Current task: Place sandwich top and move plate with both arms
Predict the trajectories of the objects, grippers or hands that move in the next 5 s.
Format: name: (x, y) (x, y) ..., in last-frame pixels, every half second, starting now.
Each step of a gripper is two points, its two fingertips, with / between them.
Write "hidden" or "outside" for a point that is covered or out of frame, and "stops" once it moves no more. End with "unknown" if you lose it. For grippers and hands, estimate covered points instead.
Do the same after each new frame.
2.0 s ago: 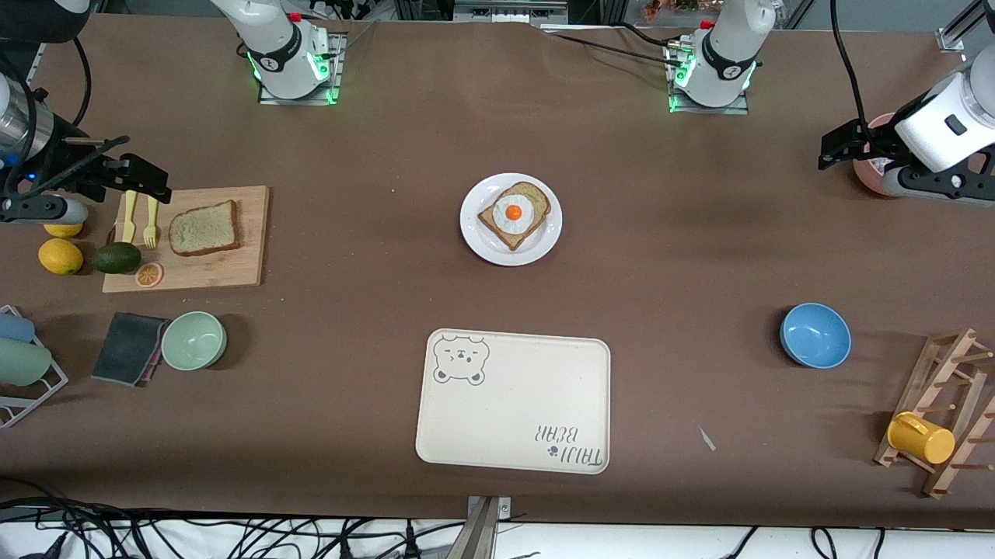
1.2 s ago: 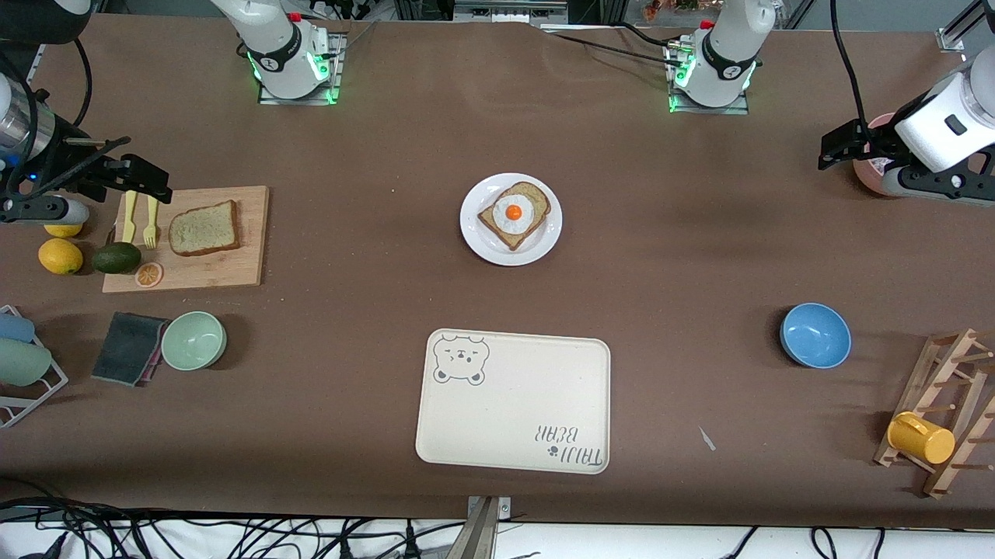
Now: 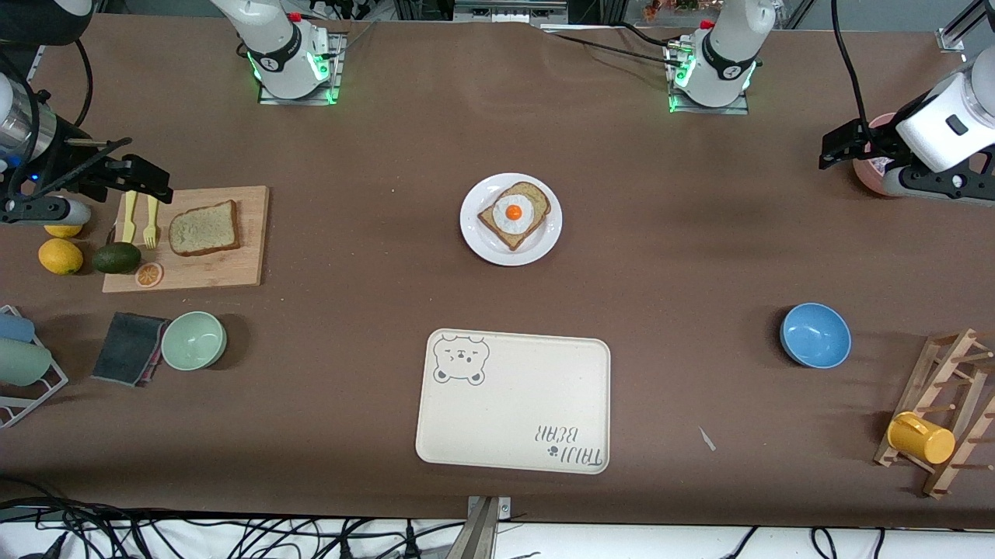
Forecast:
robot's right gripper: (108, 196)/(167, 197) (108, 196)/(168, 197) (108, 196)/(168, 197) (110, 197)/(170, 198) (154, 221)/(211, 219) (174, 226)/(226, 224) (198, 213)/(245, 213) (197, 218)/(241, 217) (208, 219)/(240, 218) (218, 221)/(229, 221) (217, 220)/(224, 220)

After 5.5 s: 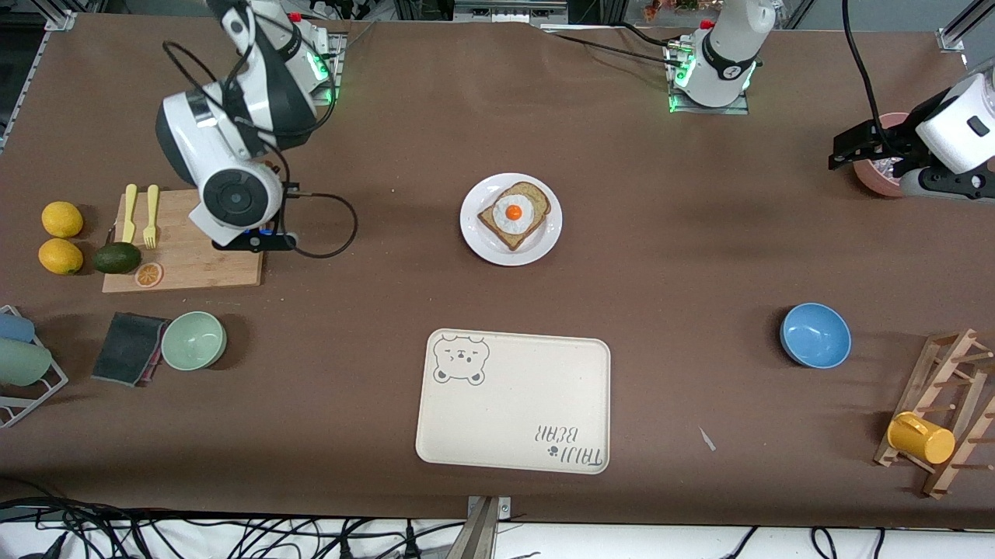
plain bread slice: hidden (357, 193) (468, 200) (510, 205) stops
robot's right gripper: (261, 186)/(265, 186) (381, 160)/(385, 160) (486, 180)/(489, 180) (517, 186)/(520, 186) (525, 192)/(528, 192) (525, 191)/(541, 193) (515, 195)/(557, 199) (458, 208)/(504, 212) (336, 223)/(389, 224) (170, 208)/(229, 213) (110, 183)/(169, 192)

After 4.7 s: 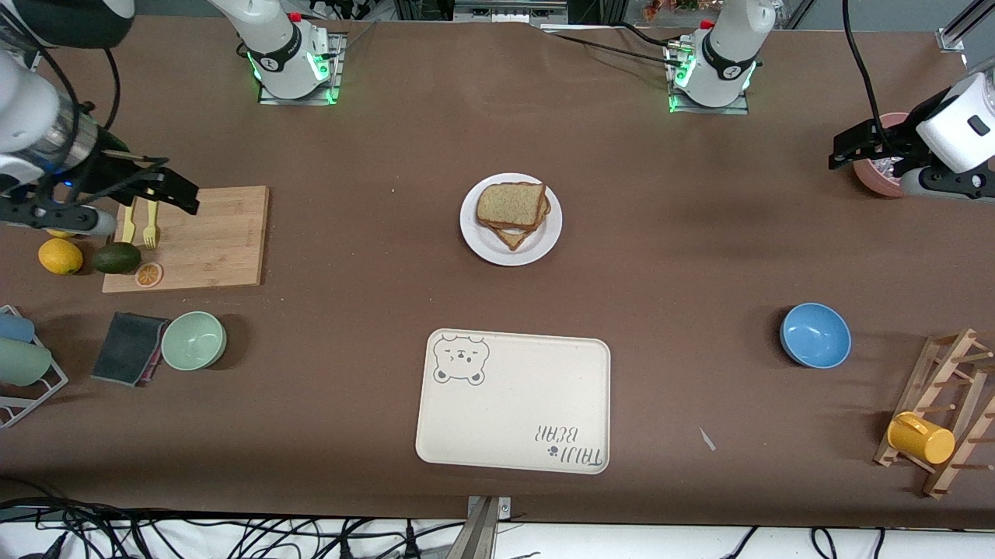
robot's right gripper: (135, 200)/(194, 208) (106, 184)/(165, 192) (95, 193)/(156, 196) (96, 197)/(156, 199) stops

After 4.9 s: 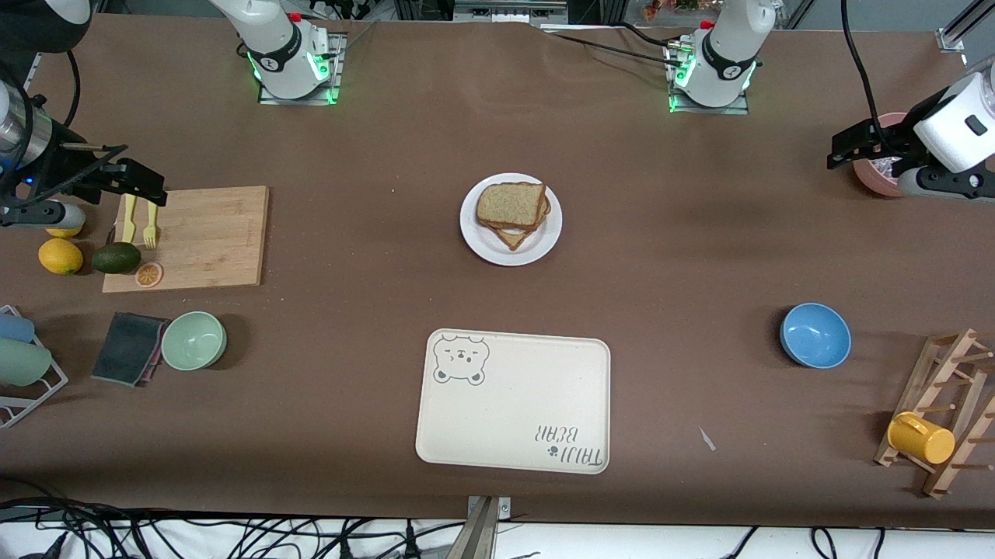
robot's left gripper: (831, 162)/(891, 170) (830, 162)/(890, 170) (827, 163)/(887, 171) (789, 189)/(844, 200) (712, 214)/(759, 228) (633, 239)/(671, 249) (570, 232)/(603, 238) (545, 230)/(569, 234) (545, 230)/(559, 232) (546, 226)/(555, 228) (546, 225)/(551, 225)

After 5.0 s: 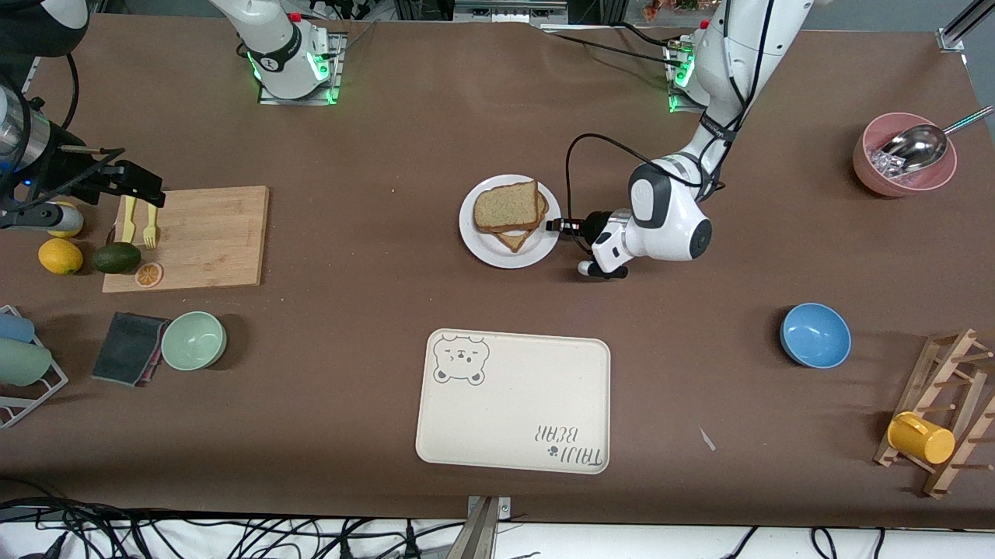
plain bread slice: (507, 206) (496, 219) (499, 267) (496, 308) (499, 346) (498, 365) (503, 366) (504, 372) stops
white round plate: (510, 220) (502, 229) (509, 276) (506, 316) (508, 358) (506, 377) (511, 379) stops
toast with fried egg: (513, 216) (506, 223) (511, 269) (507, 307) (509, 348) (507, 368) (512, 371) stops
robot's left gripper: (546, 225)/(551, 225) (540, 228)/(543, 229) (550, 268)/(552, 268) (549, 300)/(550, 300) (554, 345)/(555, 346) (548, 364)/(549, 365) (552, 368)/(553, 368) (556, 370)/(563, 374) (575, 371)/(584, 376) (617, 307)/(638, 322) (693, 227)/(734, 244)

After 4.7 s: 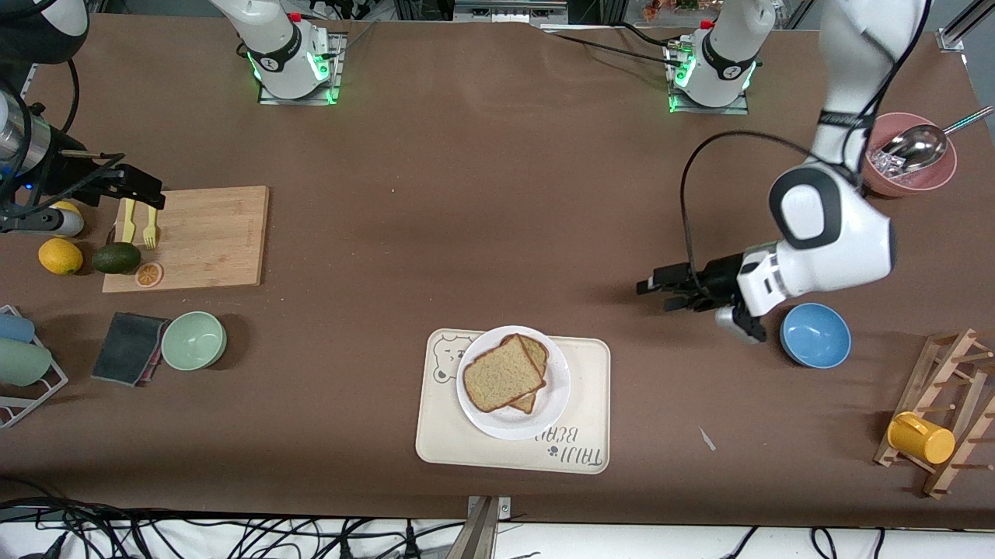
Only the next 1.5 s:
robot's left gripper: (640, 286)/(666, 302) (728, 207)/(775, 223) (821, 171)/(881, 175) (829, 166)/(890, 169)

